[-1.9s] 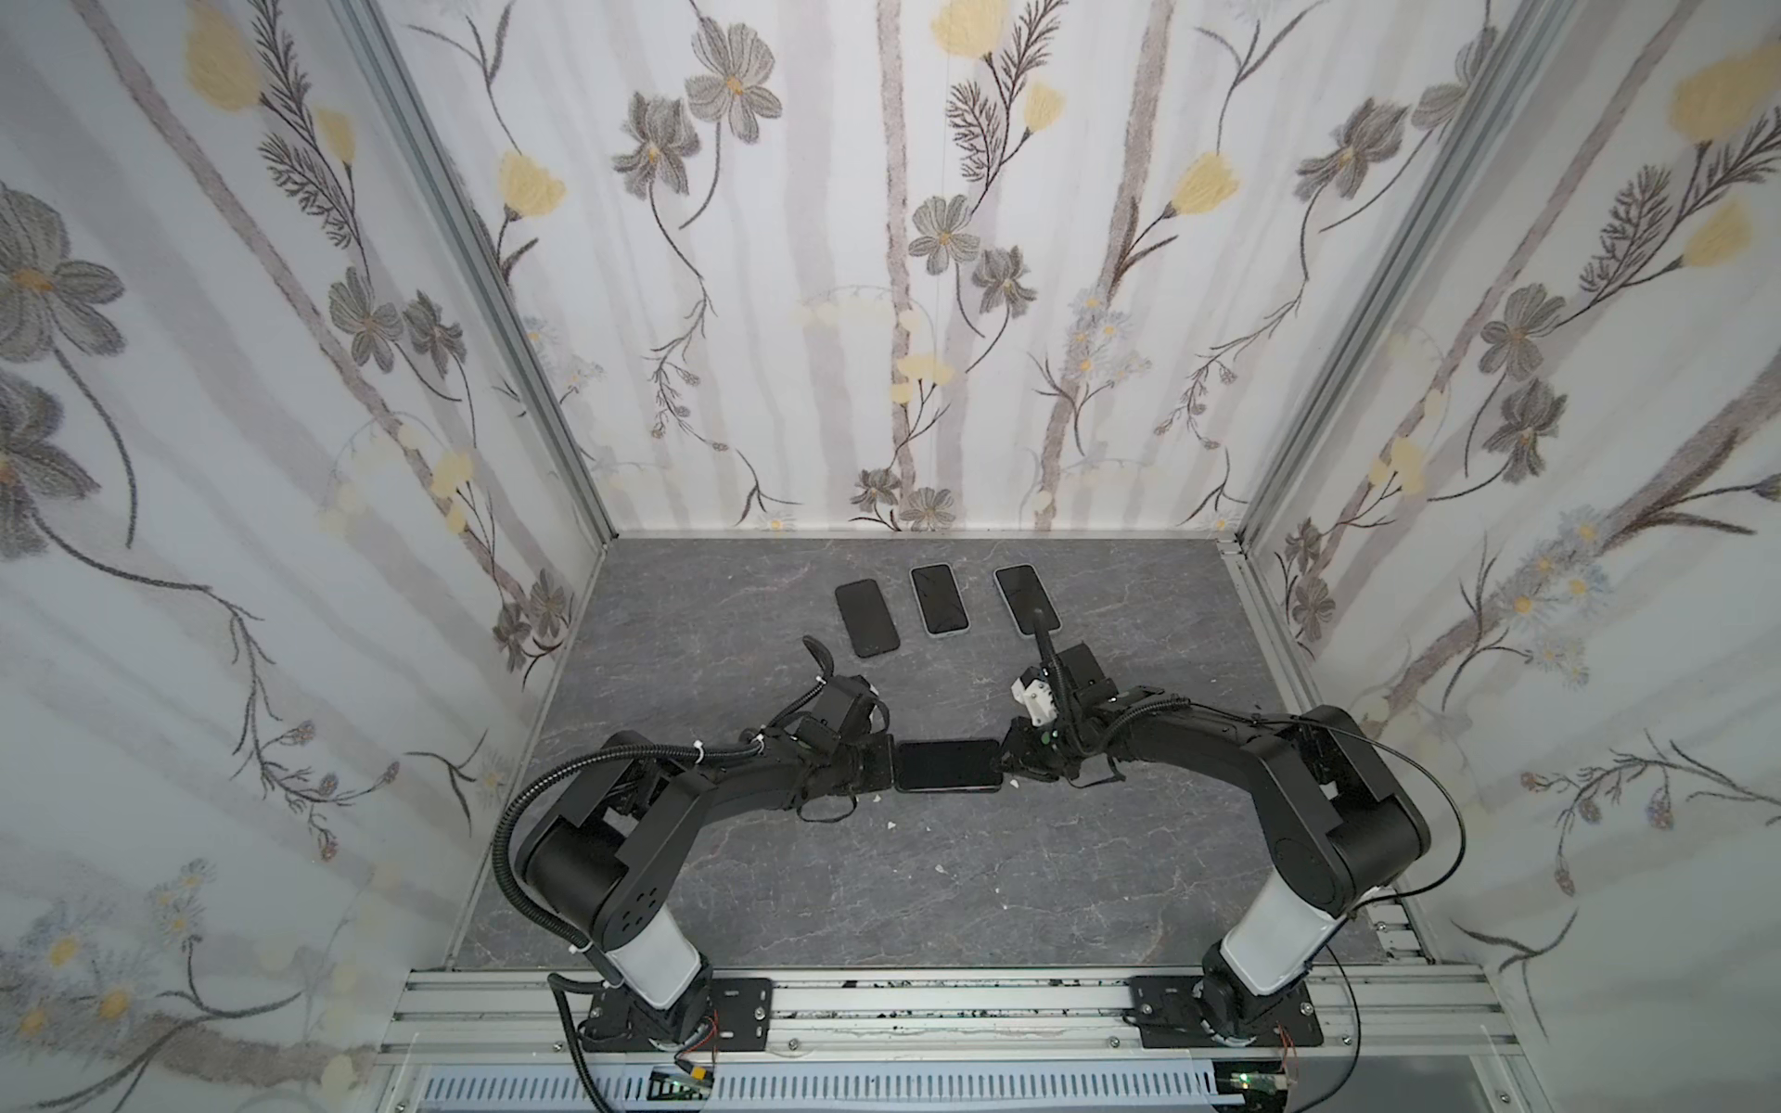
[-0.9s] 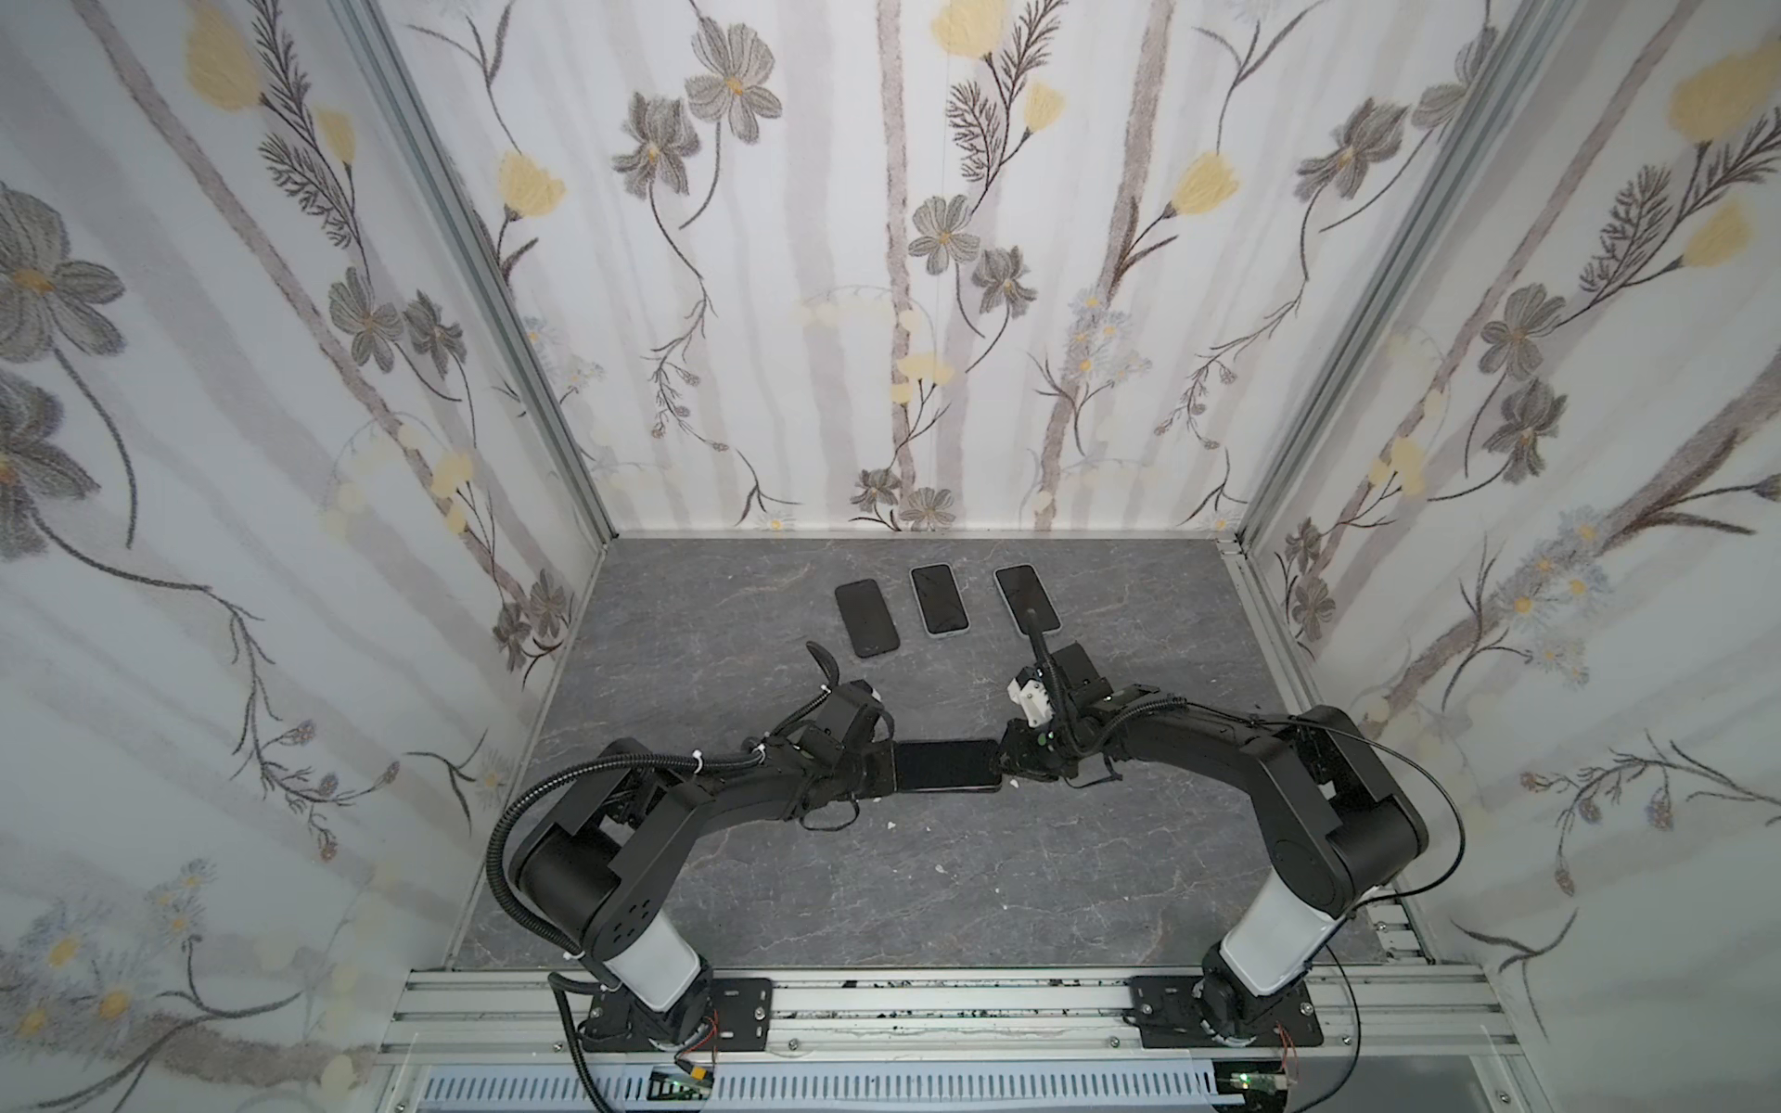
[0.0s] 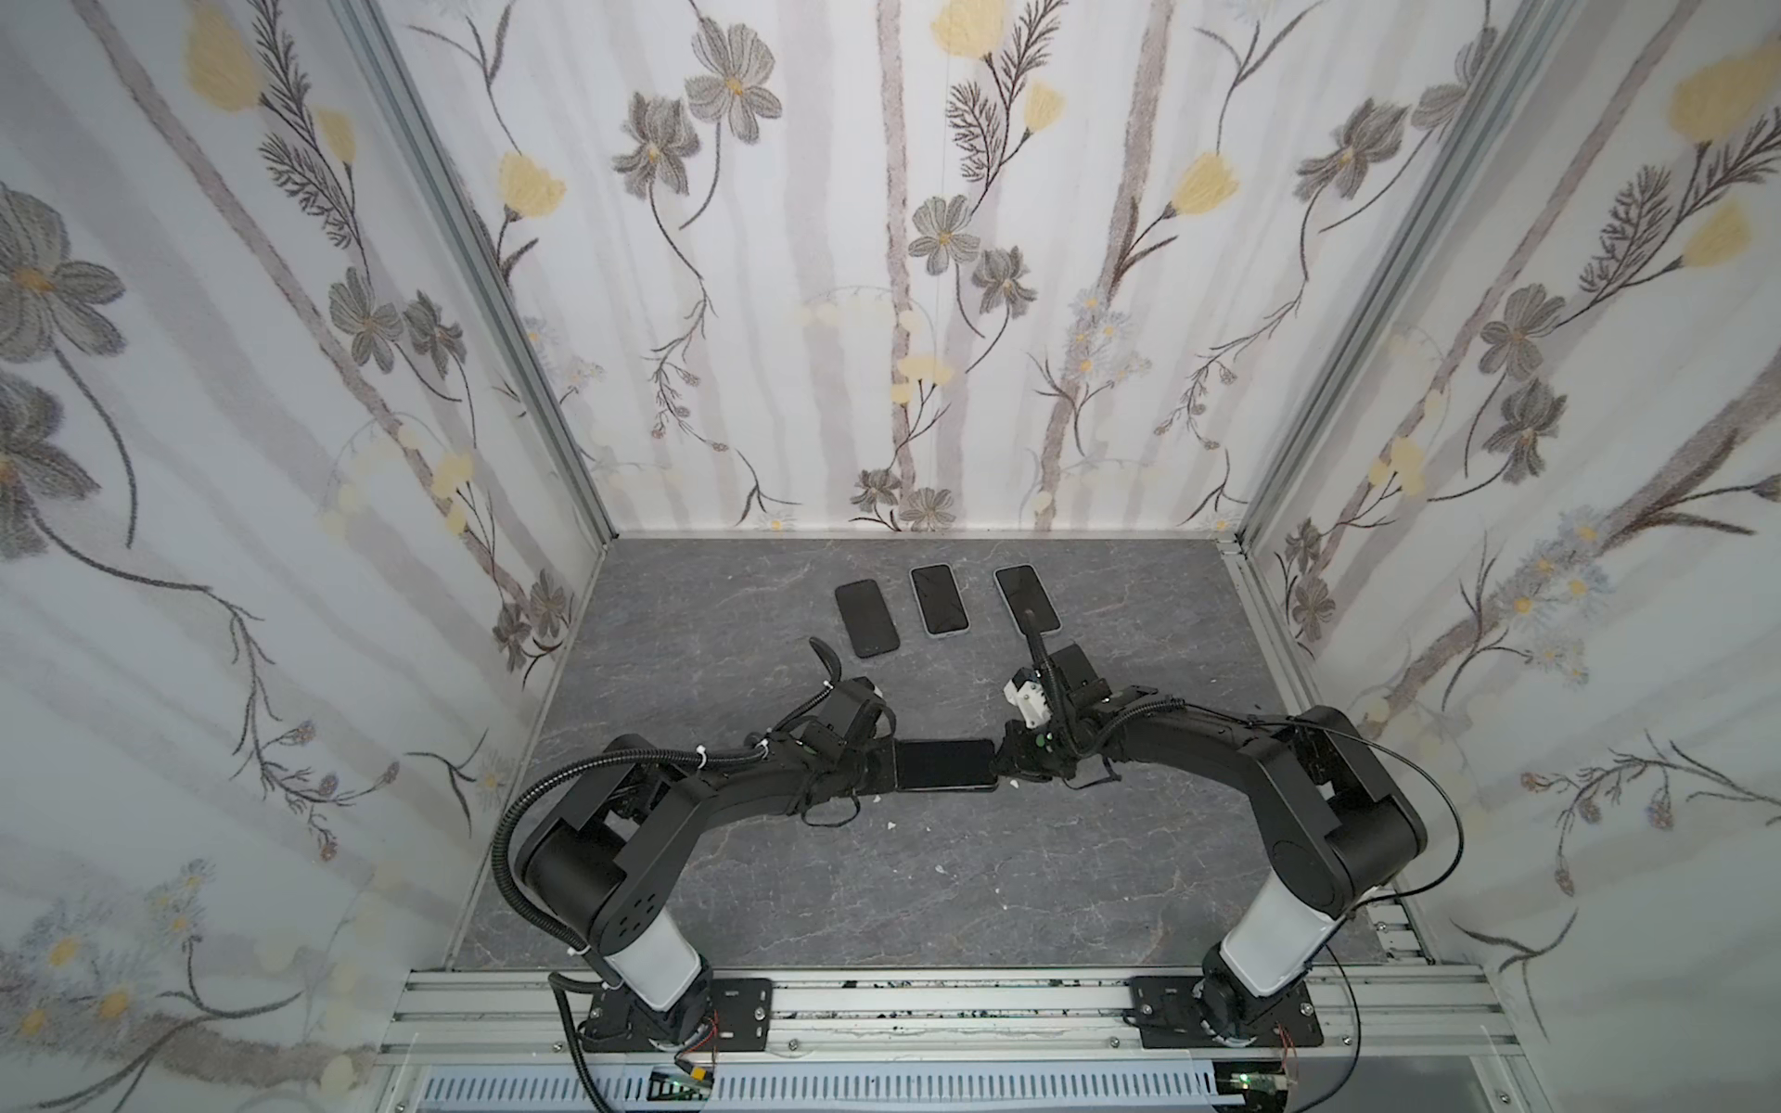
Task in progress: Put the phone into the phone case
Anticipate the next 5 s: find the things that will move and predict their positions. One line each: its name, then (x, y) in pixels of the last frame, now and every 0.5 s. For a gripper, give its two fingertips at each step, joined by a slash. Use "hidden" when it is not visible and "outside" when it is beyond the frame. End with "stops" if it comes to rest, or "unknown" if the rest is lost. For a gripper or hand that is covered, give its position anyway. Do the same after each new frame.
robot's left gripper: (890, 772)/(901, 770) (889, 771)/(899, 770) (888, 771)/(897, 770) (887, 771)/(897, 770) (886, 771)/(896, 770) (885, 770)/(895, 769) (886, 732)/(897, 731) (886, 746)/(897, 745) stops
robot's right gripper: (991, 773)/(996, 774) (995, 766)/(1006, 767) (995, 778)/(1000, 778) (994, 781)/(996, 781) (995, 784)/(997, 784) (996, 771)/(1007, 772) (990, 721)/(999, 720) (991, 740)/(999, 739) stops

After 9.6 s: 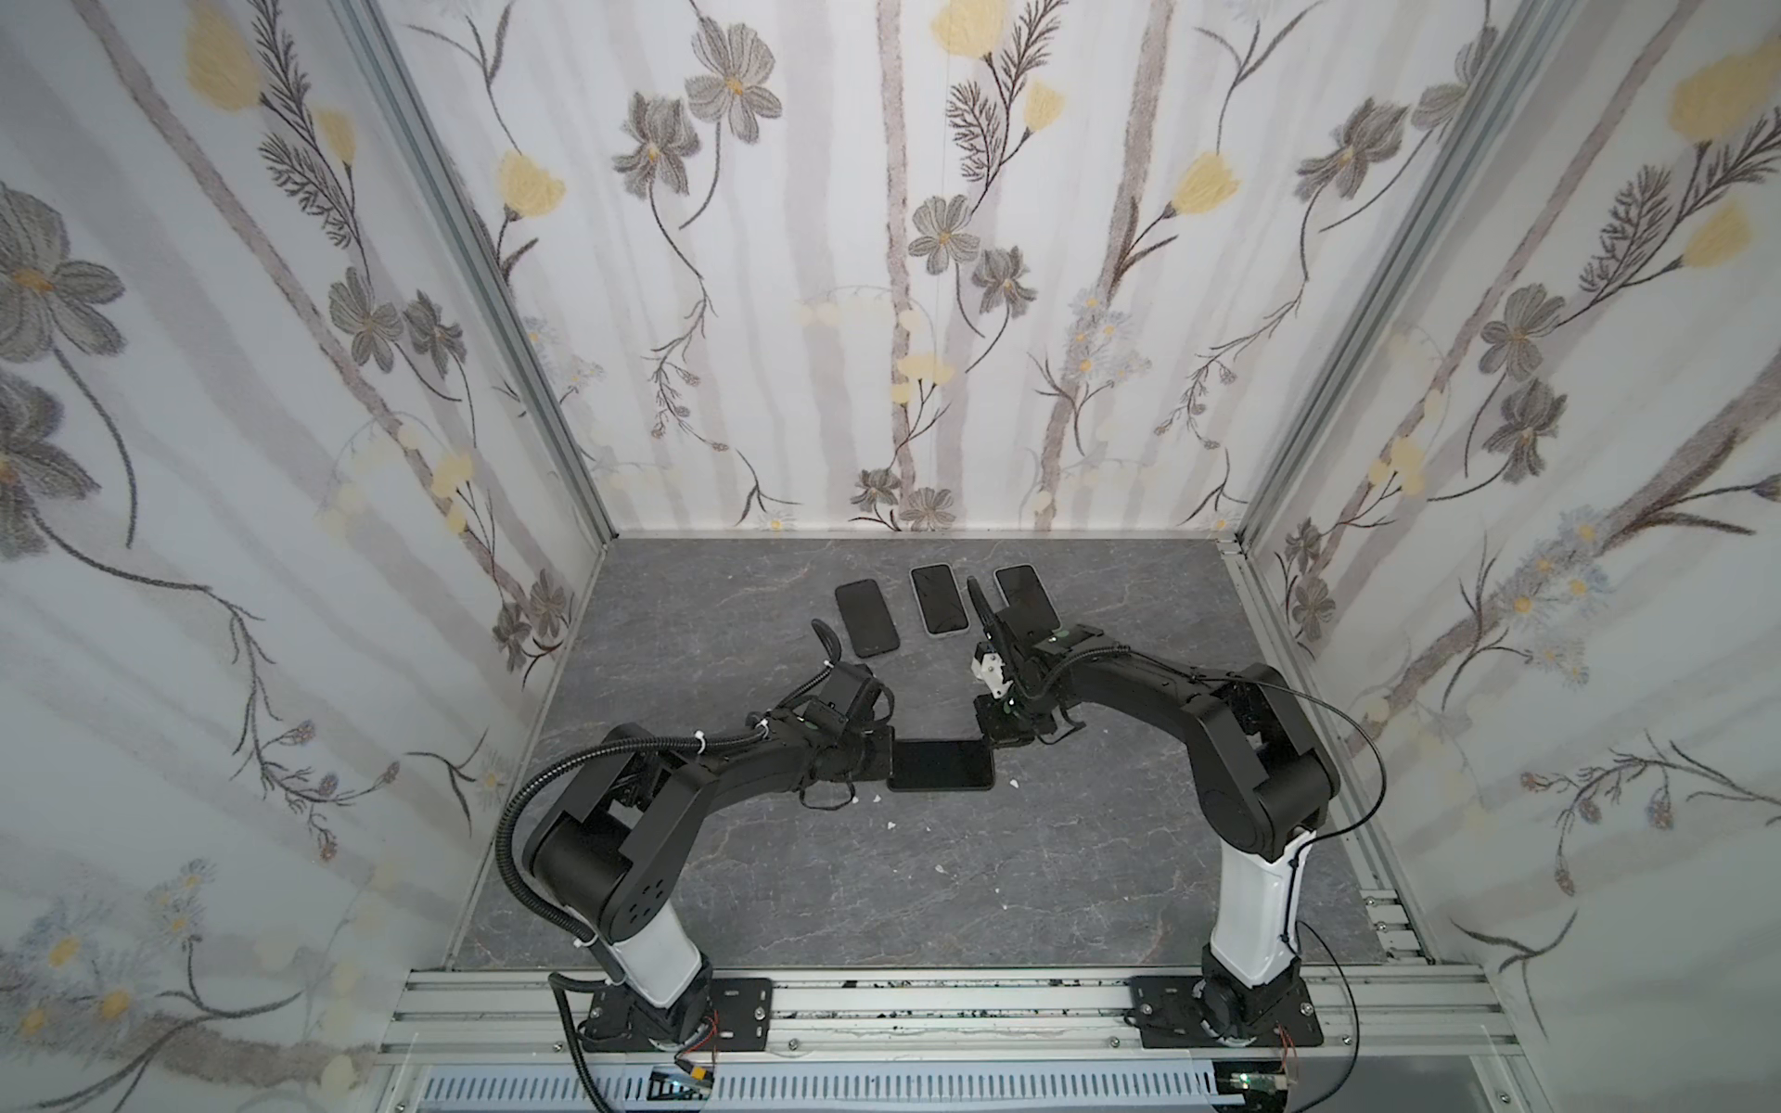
black smartphone: (941, 762) (941, 762) (933, 766) (925, 771) (916, 776) (907, 790) stops
black phone case: (941, 765) (941, 765) (933, 769) (925, 774) (916, 779) (907, 790) stops
robot's right gripper: (989, 756)/(991, 755) (989, 757)/(991, 756) (970, 761)/(973, 760) (972, 764)/(979, 763) (962, 757)/(968, 756) (961, 787)/(967, 785) stops

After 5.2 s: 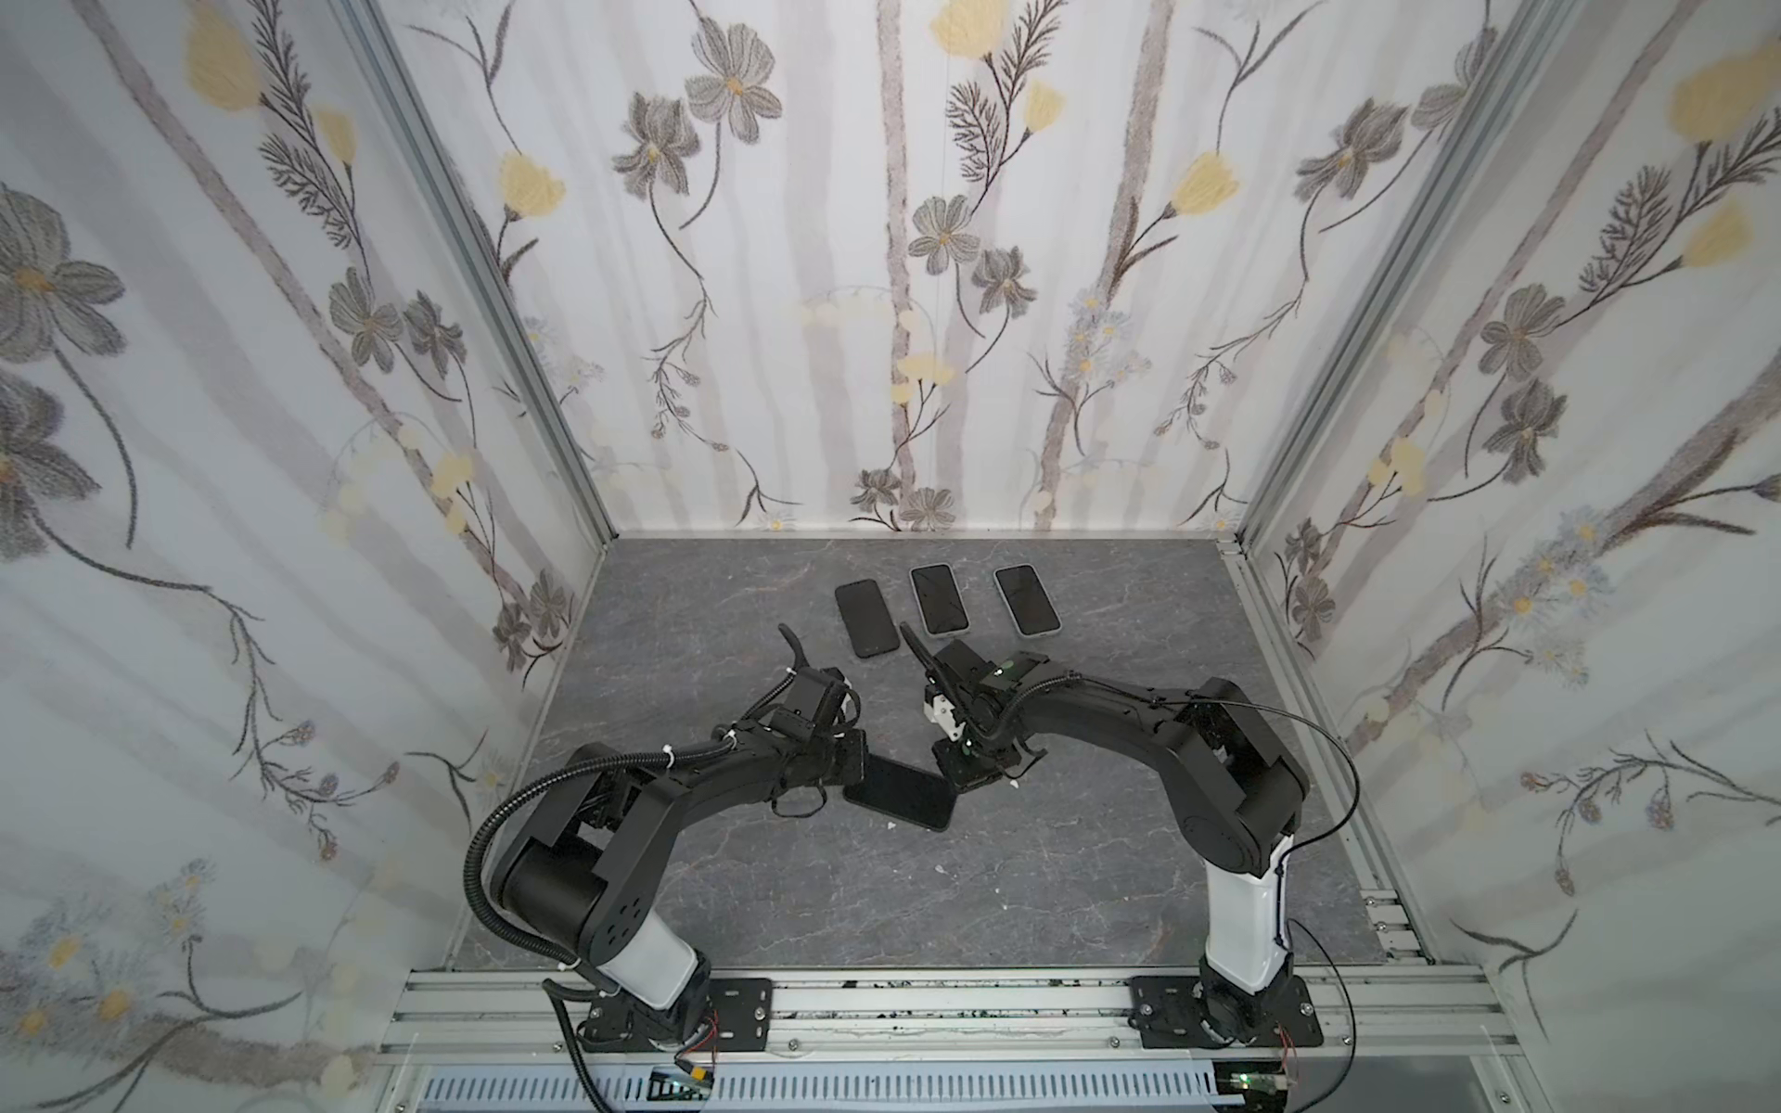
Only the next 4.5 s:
black smartphone: (899, 790) (899, 792) (899, 794) (899, 796) (899, 796) (901, 789) (918, 762) (957, 732) stops
black phone case: (899, 793) (899, 794) (899, 795) (899, 796) (899, 796) (901, 789) (918, 762) (957, 732) stops
robot's left gripper: (855, 763)/(867, 762) (853, 765)/(864, 764) (818, 707)/(839, 706) (758, 713)/(809, 713) (759, 715)/(810, 715) (762, 716)/(813, 717) (764, 725)/(814, 720) (677, 698)/(748, 671) (630, 714)/(698, 688) (646, 689)/(715, 666)
robot's right gripper: (956, 792)/(964, 789) (955, 780)/(967, 774) (892, 778)/(932, 741) (880, 824)/(916, 772) (886, 817)/(918, 770) (887, 824)/(919, 775) (928, 767)/(961, 744) (948, 706)/(1010, 691) (1132, 698)/(1200, 702) (1147, 678)/(1213, 682)

